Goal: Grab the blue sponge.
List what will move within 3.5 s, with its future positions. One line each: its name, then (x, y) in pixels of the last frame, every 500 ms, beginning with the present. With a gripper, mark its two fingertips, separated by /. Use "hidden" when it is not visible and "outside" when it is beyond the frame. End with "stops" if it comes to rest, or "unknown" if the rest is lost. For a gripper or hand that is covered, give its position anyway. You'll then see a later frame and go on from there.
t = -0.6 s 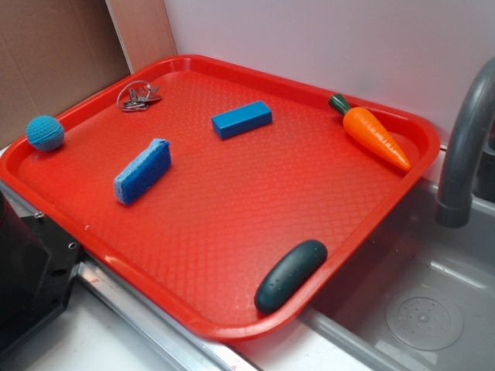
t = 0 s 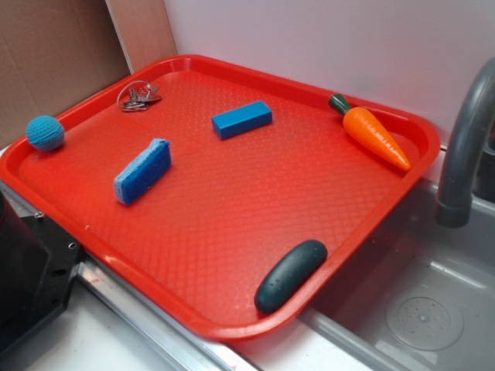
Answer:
blue sponge: (142, 171) (142, 172) (141, 173) (140, 174) (136, 176) (135, 176) (131, 173) (121, 161)
robot's right gripper: outside (96, 73)/(142, 97) (103, 150)/(144, 176) (99, 157)/(140, 180) (98, 142)/(139, 163) (109, 163)/(150, 187) (122, 169)/(156, 189) (119, 167)/(140, 179)

